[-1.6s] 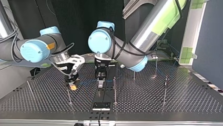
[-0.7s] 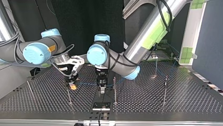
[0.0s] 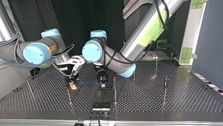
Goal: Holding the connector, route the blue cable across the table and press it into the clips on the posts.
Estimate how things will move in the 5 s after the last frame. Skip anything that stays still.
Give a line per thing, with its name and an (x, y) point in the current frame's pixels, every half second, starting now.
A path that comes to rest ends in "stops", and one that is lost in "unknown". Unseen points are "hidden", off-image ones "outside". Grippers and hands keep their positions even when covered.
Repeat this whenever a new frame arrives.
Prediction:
robot's left gripper: (103, 87) (104, 80) (104, 74) (105, 67) (107, 59) (103, 60) (104, 63) (106, 70) (107, 74) (108, 73) (109, 70)
robot's right gripper: (76, 84) (79, 80) (80, 72) (82, 66) (85, 59) (84, 59) (82, 61) (81, 62) (78, 69) stops

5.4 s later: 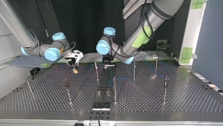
blue cable with connector: (133, 68) (133, 68) (132, 68) (132, 68) (131, 68) (131, 68) (131, 68) (131, 69) (130, 69) (129, 69) (127, 69)
robot's left gripper: (106, 66) (98, 57) (89, 55) (89, 56) (86, 60) (85, 64) (86, 65) (85, 66) (84, 66) (84, 67) (79, 71)
robot's right gripper: (77, 69) (78, 67) (77, 66) (71, 67) (71, 66) (71, 66) (72, 66) (72, 66) (72, 66) (69, 71) (63, 74)

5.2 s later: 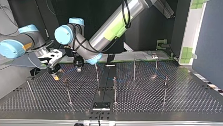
robot's left gripper: (79, 71) (78, 76) (78, 83) (81, 89) (83, 88) (82, 86) (83, 82) (75, 77) (75, 70) (76, 69) (79, 65)
robot's right gripper: (59, 75) (54, 79) (52, 81) (53, 82) (50, 84) (50, 83) (51, 83) (51, 83) (52, 83) stops

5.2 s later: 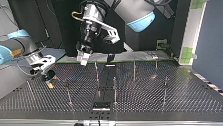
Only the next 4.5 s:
robot's left gripper: (82, 62) (92, 55) (97, 47) (102, 40) (108, 32) (116, 25) (122, 19) stops

